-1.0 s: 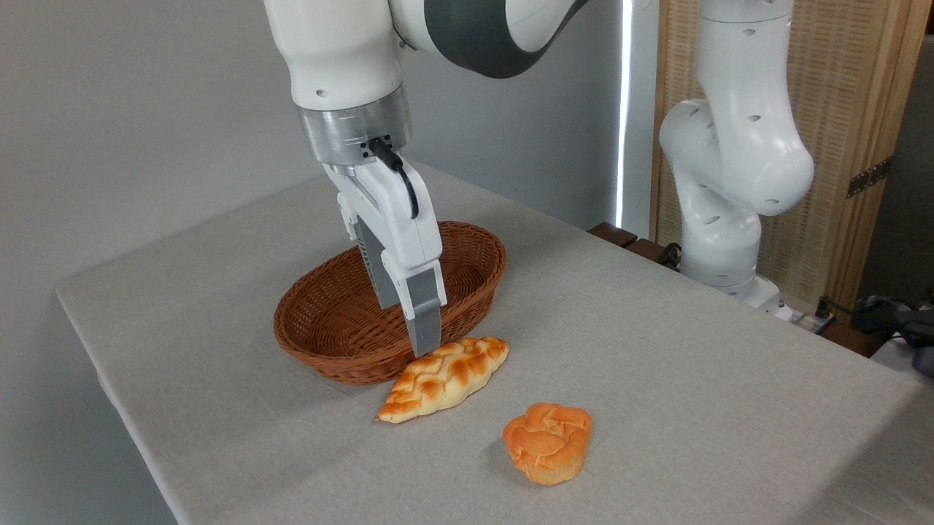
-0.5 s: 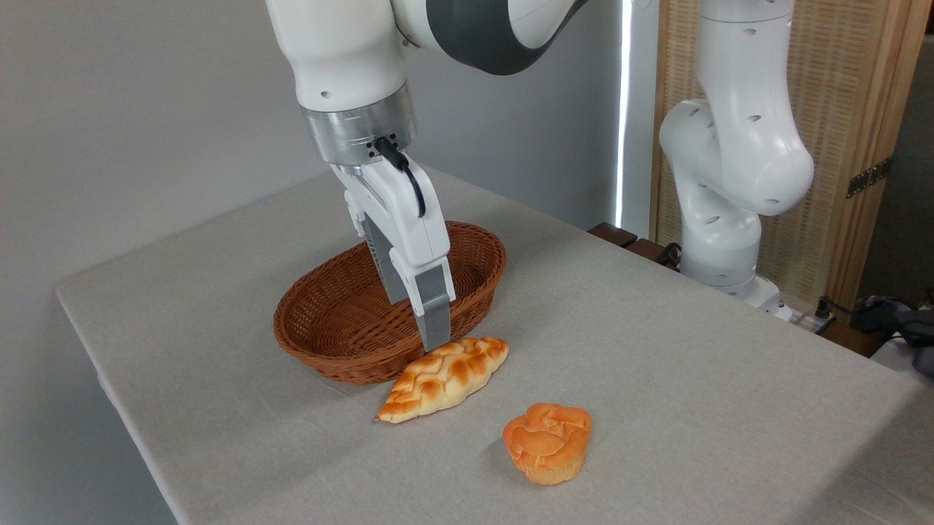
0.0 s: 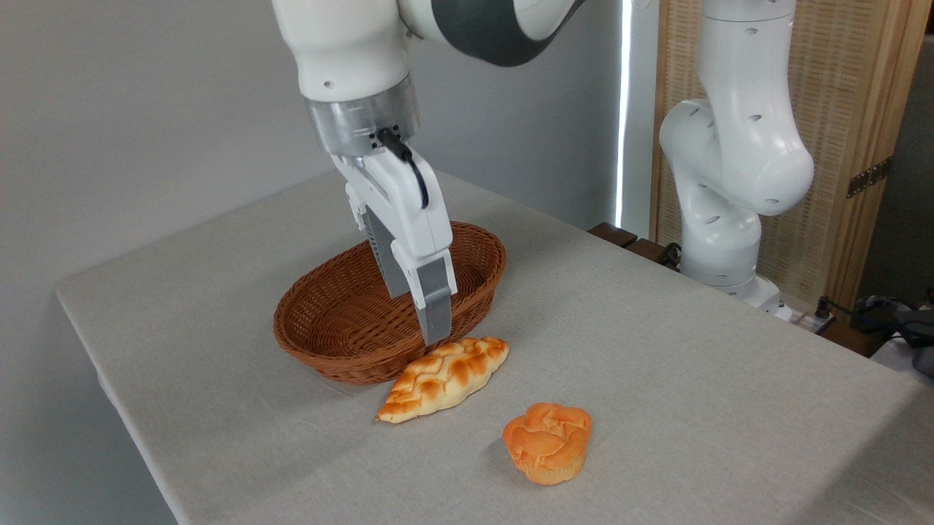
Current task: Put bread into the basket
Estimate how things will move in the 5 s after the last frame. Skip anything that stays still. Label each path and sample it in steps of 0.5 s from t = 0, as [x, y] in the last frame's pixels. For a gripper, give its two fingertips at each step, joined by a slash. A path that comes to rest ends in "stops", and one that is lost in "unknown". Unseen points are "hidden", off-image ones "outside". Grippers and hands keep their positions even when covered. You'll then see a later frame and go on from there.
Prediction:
orange muffin-shaped bread: [547, 442] [547, 442] [547, 442] [548, 442] [548, 442] [537, 435] [509, 417] [480, 400] [437, 362] [374, 295] [376, 308]
robot gripper: [438, 340]/[400, 295] [491, 385]/[454, 336] [549, 436]/[517, 383] [555, 459]/[528, 409] [559, 467]/[536, 422] [551, 462]/[529, 422] [523, 440]/[500, 400] [495, 419]/[472, 379] [452, 377]/[429, 341] [387, 308]/[365, 279] [387, 302]/[362, 271]

